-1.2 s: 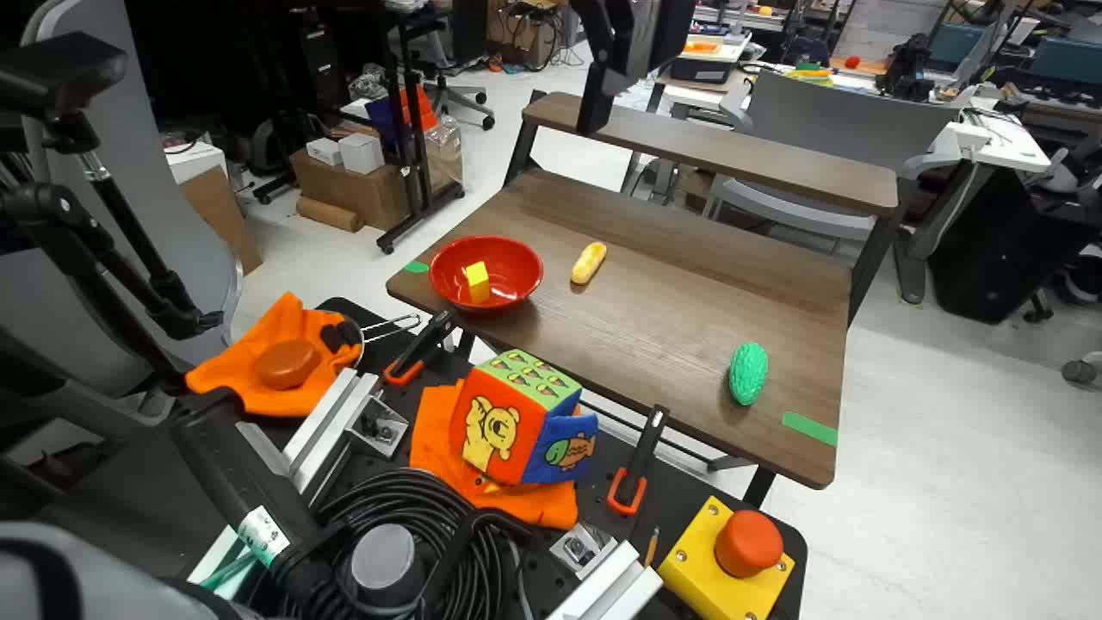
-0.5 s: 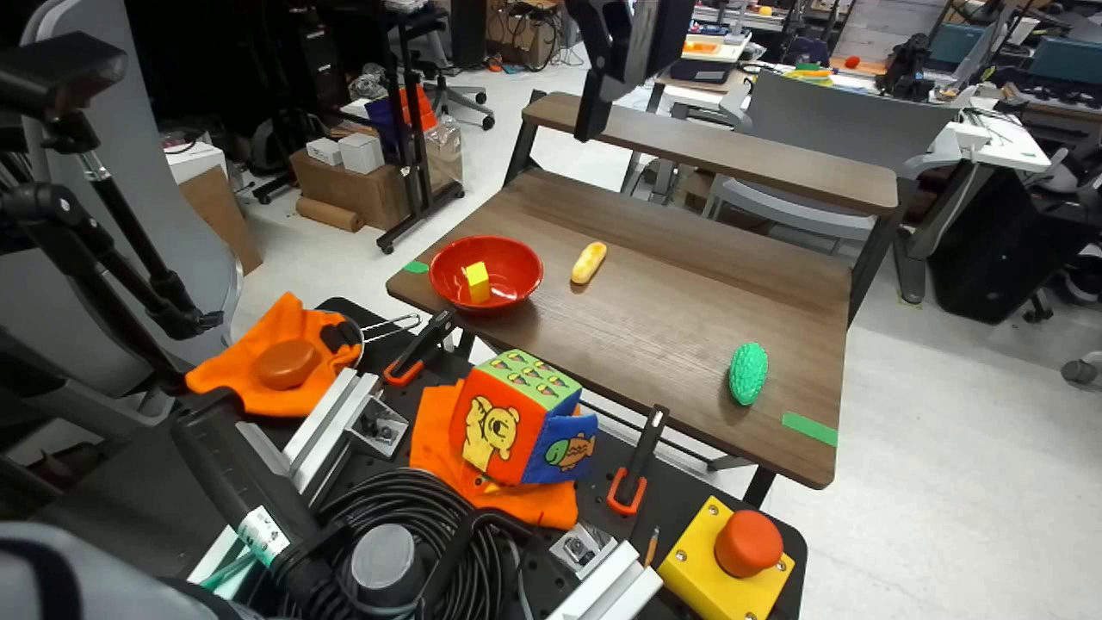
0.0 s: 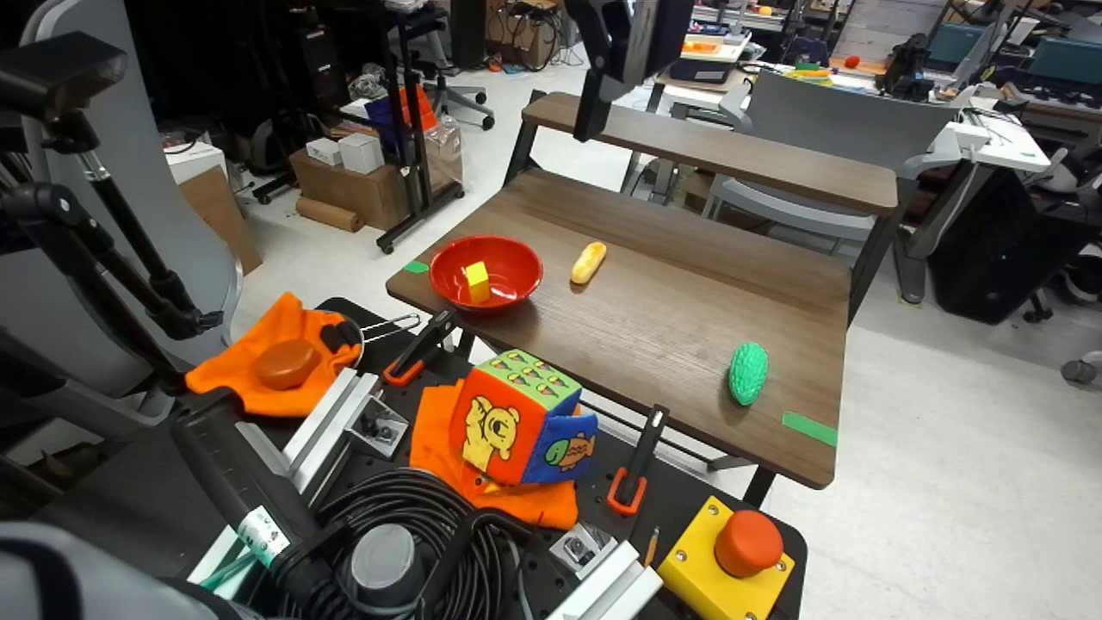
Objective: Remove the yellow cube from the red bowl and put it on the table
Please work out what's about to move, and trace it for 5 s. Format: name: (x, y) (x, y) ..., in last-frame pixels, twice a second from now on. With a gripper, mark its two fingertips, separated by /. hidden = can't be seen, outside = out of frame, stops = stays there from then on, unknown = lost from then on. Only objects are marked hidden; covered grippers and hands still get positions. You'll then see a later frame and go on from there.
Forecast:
yellow cube: (477, 281) (477, 281) (477, 281) (477, 281) (477, 281) (477, 281) (475, 281) (465, 259) (502, 208) (574, 196) (630, 237)
gripper: (582, 132)/(472, 68) (522, 170)/(448, 119) (508, 224)/(470, 179) (507, 257)/(482, 218) (500, 277)/(480, 244) (490, 292)/(470, 263) (484, 296)/(468, 273) (468, 271)/(458, 259) (485, 206)/(470, 194) (631, 178)/(608, 170) (735, 238)/(708, 231)

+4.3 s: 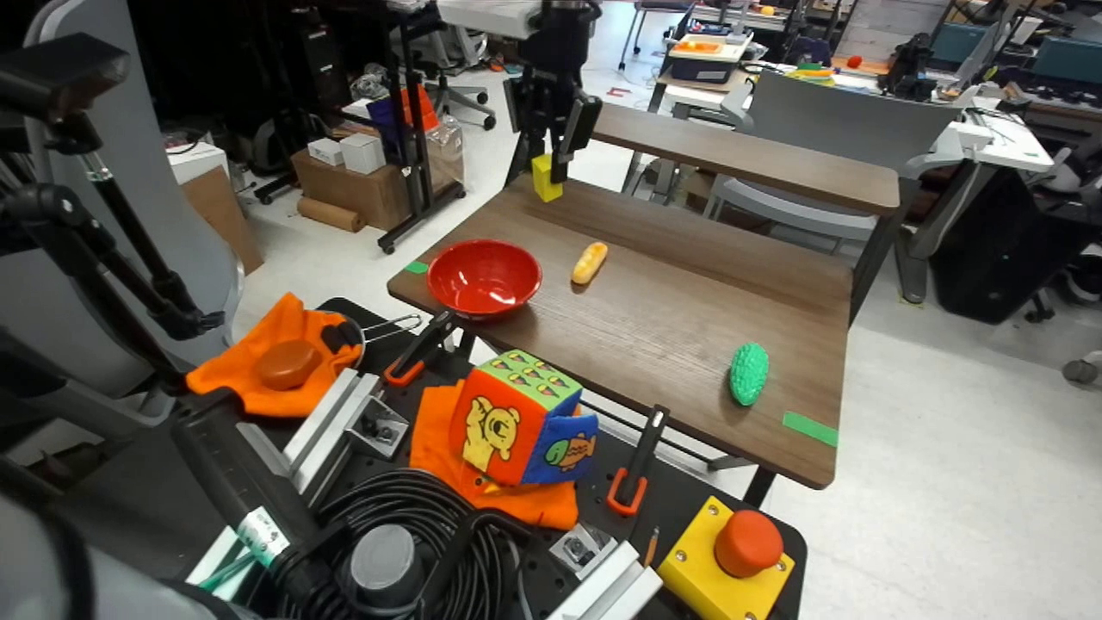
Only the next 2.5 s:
yellow cube: (548, 177) (604, 218) (661, 259) (705, 290) (698, 286) (692, 282)
gripper: (556, 181)/(536, 172) (702, 200)/(675, 192) (738, 281)/(712, 273) (715, 287)/(692, 282) (713, 281)/(677, 274) (725, 216)/(665, 208)

